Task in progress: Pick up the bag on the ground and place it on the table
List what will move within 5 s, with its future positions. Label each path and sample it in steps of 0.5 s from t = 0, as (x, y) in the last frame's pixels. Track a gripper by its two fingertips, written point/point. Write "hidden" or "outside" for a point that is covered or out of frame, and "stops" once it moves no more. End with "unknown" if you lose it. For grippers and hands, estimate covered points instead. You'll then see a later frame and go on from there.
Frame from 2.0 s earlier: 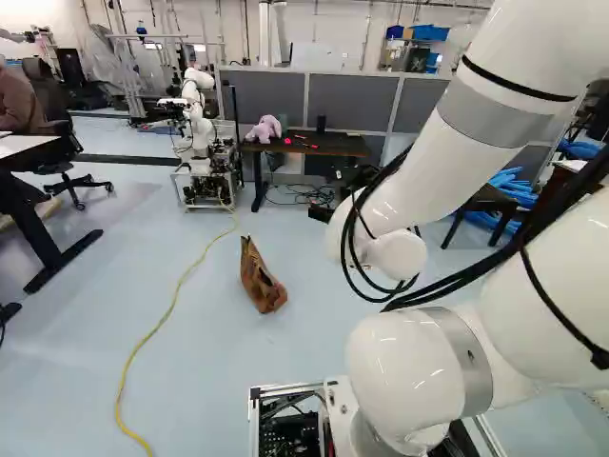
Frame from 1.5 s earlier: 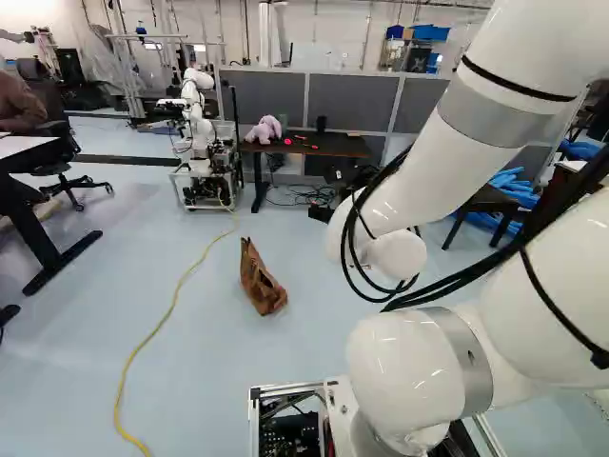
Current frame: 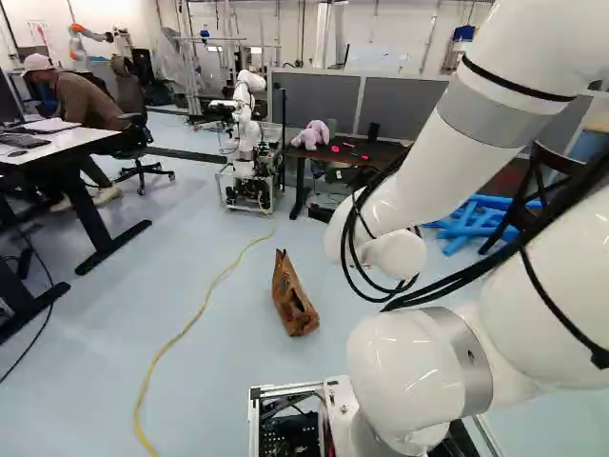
brown paper bag: (293, 297) (306, 309) (319, 321) stops
robot's right gripper: (315, 205)/(356, 204) (315, 205)/(356, 204) (314, 203)/(355, 202) (312, 203)/(351, 202) (308, 215)/(345, 213) (301, 226)/(335, 224) (296, 239)/(329, 237) (296, 245)/(328, 244) (296, 249)/(327, 248) (296, 260)/(327, 258) (296, 270)/(327, 269)

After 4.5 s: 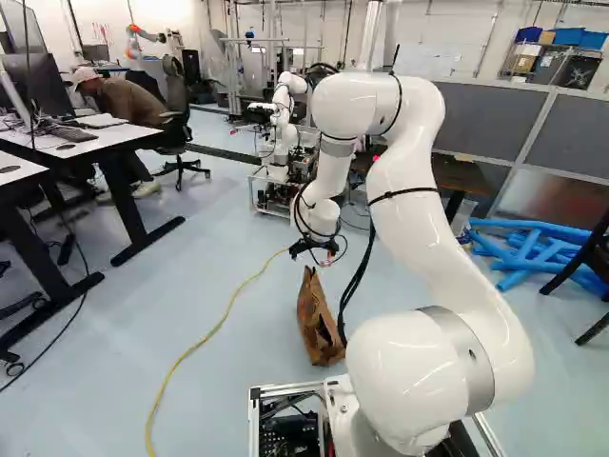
robot's right gripper: (296, 260)/(327, 258) (296, 270)/(327, 269) (298, 280)/(328, 279) (298, 289)/(328, 287) (298, 296)/(327, 291) (298, 302)/(326, 295) (298, 307)/(325, 300) (301, 310)/(321, 305) (311, 309)/(312, 309) (311, 307)/(312, 307) (312, 304)/(313, 303)

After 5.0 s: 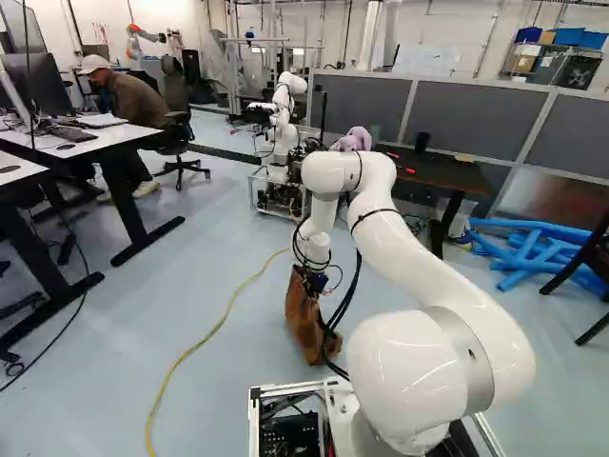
brown paper bag: (311, 319) (311, 318) (312, 314) (312, 309) (311, 308) (312, 307) (313, 304) (314, 301) (315, 298) (316, 294) (318, 288)
robot's right gripper: (312, 304)/(313, 303) (312, 300)/(313, 300) (313, 297)/(314, 297) (314, 291)/(315, 291) (313, 289)/(314, 289) (314, 287)/(315, 287) (316, 285)/(317, 285) (317, 281)/(318, 281) (317, 277)/(318, 277) (318, 273)/(319, 273) (322, 266)/(323, 266)

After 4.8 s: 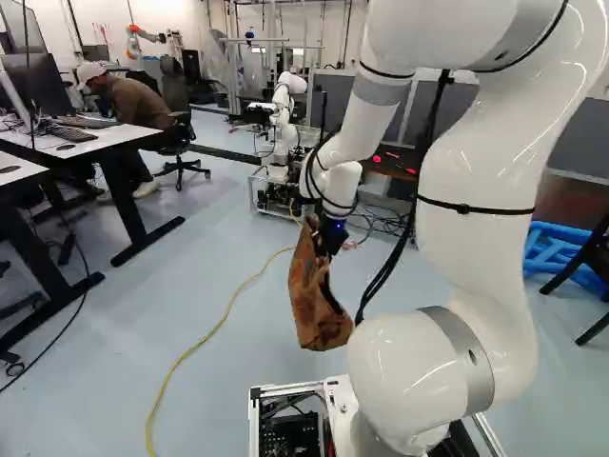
brown paper bag: (317, 290) (320, 284) (325, 273) (331, 263) (339, 260) (347, 257) (352, 249) (358, 241) (363, 229) (367, 216) (368, 210)
robot's right gripper: (320, 269)/(322, 269) (324, 261)/(325, 261) (328, 247)/(329, 247) (335, 239)/(336, 239) (342, 235)/(343, 235) (348, 231)/(349, 230) (353, 223)/(355, 223) (357, 211)/(358, 211) (361, 199)/(362, 199) (364, 186)/(366, 186) (365, 179)/(367, 179)

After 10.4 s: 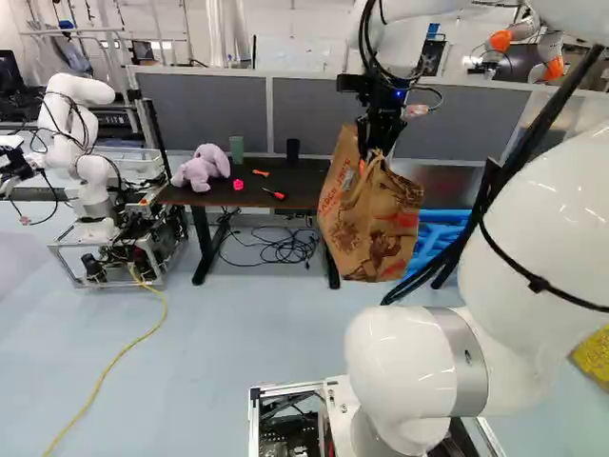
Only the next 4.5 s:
brown paper bag: (368, 209) (368, 210) (367, 210) (367, 210) (367, 207) (367, 201) (368, 194) (365, 188) (353, 181) (341, 176)
robot's right gripper: (365, 179)/(367, 179) (365, 179)/(367, 179) (365, 179)/(367, 179) (365, 179)/(367, 179) (365, 177)/(367, 177) (365, 174)/(367, 173) (365, 168)/(367, 168) (362, 162)/(363, 162) (349, 158)/(350, 157) (337, 154)/(339, 153)

